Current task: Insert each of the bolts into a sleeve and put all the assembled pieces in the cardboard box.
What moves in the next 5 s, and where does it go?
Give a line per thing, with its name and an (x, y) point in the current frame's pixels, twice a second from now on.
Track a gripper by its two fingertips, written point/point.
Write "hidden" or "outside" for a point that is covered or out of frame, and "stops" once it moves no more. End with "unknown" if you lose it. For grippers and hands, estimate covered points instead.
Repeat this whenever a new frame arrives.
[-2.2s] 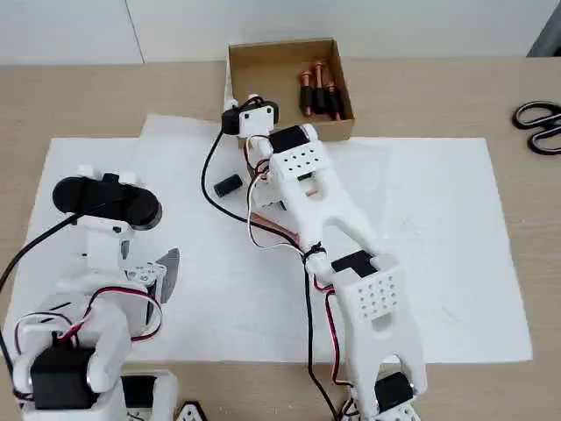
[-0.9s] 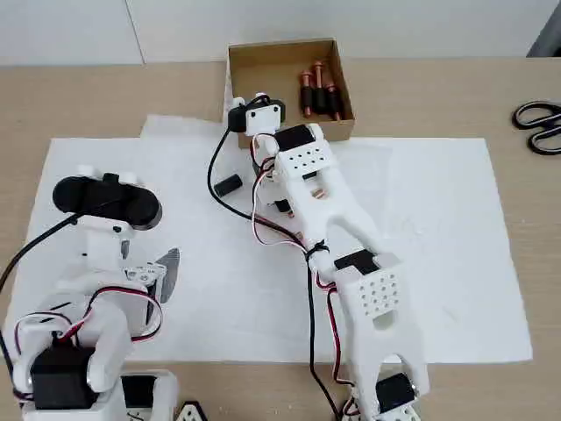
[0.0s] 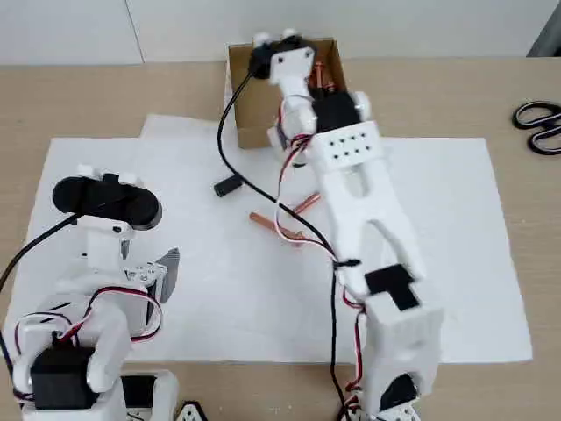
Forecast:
copper bolt: (277, 229) (277, 229) (277, 229) (277, 229) (277, 229) (277, 229) (280, 228) (255, 165) (229, 101) (191, 116) (169, 136)
left gripper: (173, 250)/(178, 249) (207, 230)/(210, 242) (242, 210)/(241, 235) (264, 202)/(260, 233) (269, 212)/(262, 239) (276, 217)/(267, 239) (276, 223)/(273, 232) (249, 165)/(253, 173) (222, 107)/(234, 114) (183, 118)/(198, 125) (160, 135)/(176, 141)
right gripper: (281, 140)/(299, 134) (371, 161)/(389, 159) (460, 181)/(478, 183) (514, 194)/(532, 199) (514, 196)/(532, 200) (514, 196)/(532, 200) (514, 196)/(532, 200) (510, 197)/(529, 201) (507, 198)/(526, 202) (468, 222)/(488, 224) (433, 234)/(454, 233)

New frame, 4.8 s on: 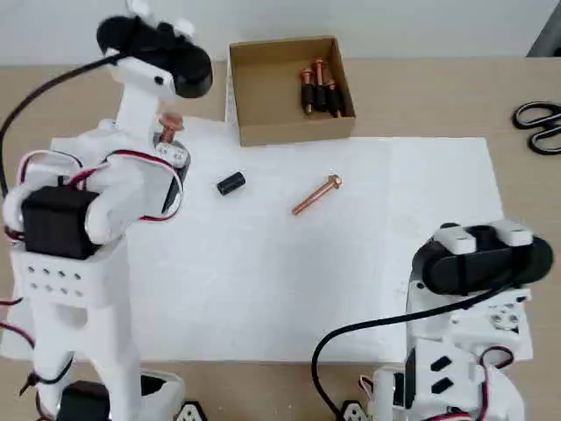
black sleeve: hidden hidden (375, 194) (327, 201) (318, 193) (312, 189) (311, 193) hidden hidden hidden hidden
copper bolt: (167, 137) (171, 142) (172, 159) (191, 134) (218, 117) (248, 107) (280, 109) (294, 117) (304, 128) (311, 139) (312, 154)
left gripper: (158, 135)/(174, 142) (162, 142)/(178, 146) (164, 160)/(181, 164) (182, 134)/(200, 137) (209, 115)/(228, 118) (240, 104)/(259, 107) (273, 103)/(292, 105) (287, 112)/(306, 115) (297, 123)/(315, 126) (304, 135)/(322, 139) (305, 148)/(324, 152)
right gripper: (440, 240)/(461, 240) (415, 221)/(436, 218) (364, 195)/(386, 189) (316, 202)/(338, 194) (307, 193)/(329, 184) (301, 189)/(324, 180) (300, 193)/(322, 183) stops

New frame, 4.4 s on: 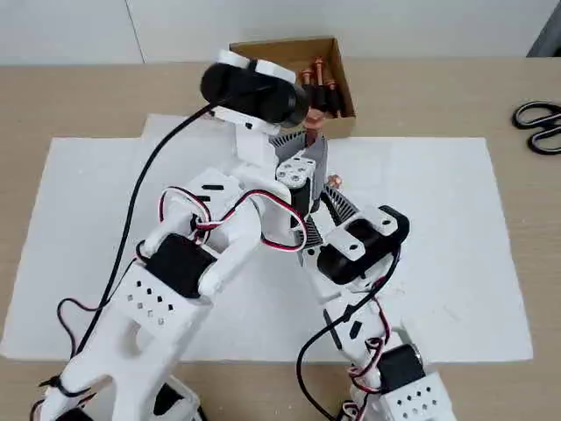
black sleeve: hidden hidden hidden hidden hidden hidden (316, 196) (323, 148) hidden hidden hidden
copper bolt: (311, 136) (312, 151) (313, 165) (314, 177) (310, 182) (314, 187) (315, 191) (323, 142) hidden hidden hidden
left gripper: (304, 132)/(322, 136) (305, 145)/(323, 150) (305, 158)/(325, 164) (306, 168)/(326, 175) (299, 171)/(322, 178) (284, 160)/(321, 174) (219, 139)/(254, 147) (83, 183)/(114, 184) (43, 211)/(73, 211) (32, 231)/(61, 232) (25, 243)/(54, 245)
right gripper: (300, 194)/(322, 184) (301, 194)/(324, 184) (303, 193)/(325, 183) (304, 193)/(327, 182) (300, 195)/(322, 185) (303, 194)/(325, 184) (305, 193)/(327, 183) (312, 145)/(336, 136) (305, 122)/(326, 115) (293, 108)/(313, 103) (285, 102)/(303, 99)

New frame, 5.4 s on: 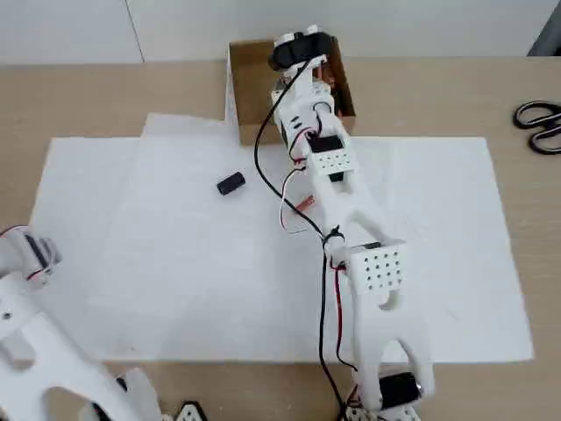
left gripper: (25, 243)/(54, 245) (29, 246)/(60, 250) (47, 239)/(77, 245) (60, 248)/(90, 252) (61, 249)/(92, 253) (61, 249)/(92, 253) (61, 249)/(92, 253) (61, 249)/(92, 253) (61, 249)/(92, 253) (113, 231)/(142, 238) (178, 209)/(205, 220)
right gripper: (284, 102)/(304, 97) (280, 92)/(309, 87) (295, 63)/(329, 58) (280, 95)/(314, 99) (238, 146)/(268, 153) (229, 156)/(258, 166) (219, 167)/(248, 178) (220, 171)/(244, 182) (222, 176)/(239, 187) (272, 165)/(289, 173) (334, 150)/(353, 155)

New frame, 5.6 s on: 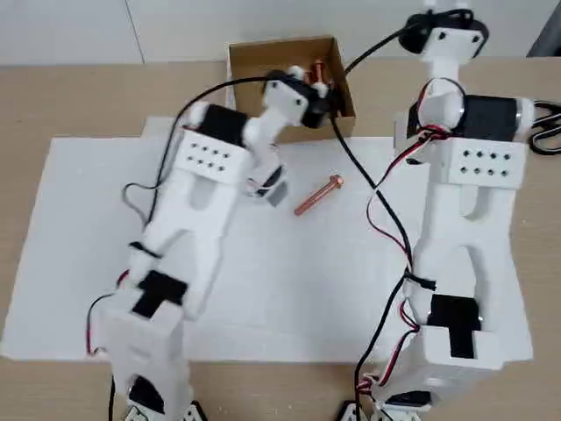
copper bolt: (317, 195) (317, 195) (317, 195) (317, 195) hidden hidden (317, 193) hidden hidden hidden (274, 95)
left gripper: (255, 182)/(280, 198) (291, 179)/(314, 195) (308, 183)/(329, 200) (309, 184)/(327, 202) (311, 186)/(328, 204) (313, 186)/(327, 203) (312, 186)/(323, 199) (311, 188)/(320, 198) (300, 168)/(309, 176) (282, 134)/(293, 141) (263, 99)/(276, 106)
right gripper: (409, 132)/(430, 132) (421, 135)/(441, 136) (420, 138)/(440, 139) (419, 139)/(439, 140) (419, 139)/(439, 140) (419, 139)/(439, 140) (419, 139)/(439, 140) (419, 139)/(439, 140) (424, 135)/(445, 136) (432, 128)/(454, 130) (440, 122)/(464, 124)

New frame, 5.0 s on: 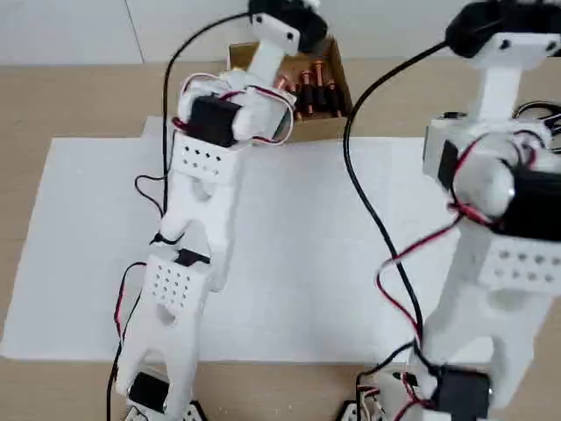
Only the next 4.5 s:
black sleeve: (452, 124) (451, 167) (449, 210) (375, 202) (333, 197) (316, 196) (316, 196) (315, 199) stops
copper bolt: (274, 95) (240, 106) (206, 117) (205, 120) (235, 95) (283, 63) (309, 84) (279, 125) (261, 134) (243, 142)
left gripper: (263, 99)/(276, 106) (228, 109)/(245, 117) (193, 119)/(214, 128) (193, 124)/(214, 130) (224, 99)/(246, 104) (273, 68)/(295, 72) (298, 88)/(319, 91) (269, 127)/(288, 131) (252, 136)/(271, 139) (236, 144)/(253, 146)
right gripper: (440, 122)/(464, 124) (438, 161)/(462, 161) (436, 200)/(461, 197) (363, 199)/(386, 192) (322, 198)/(344, 189) (305, 197)/(328, 188) (305, 198)/(328, 188) (305, 200)/(327, 191) stops

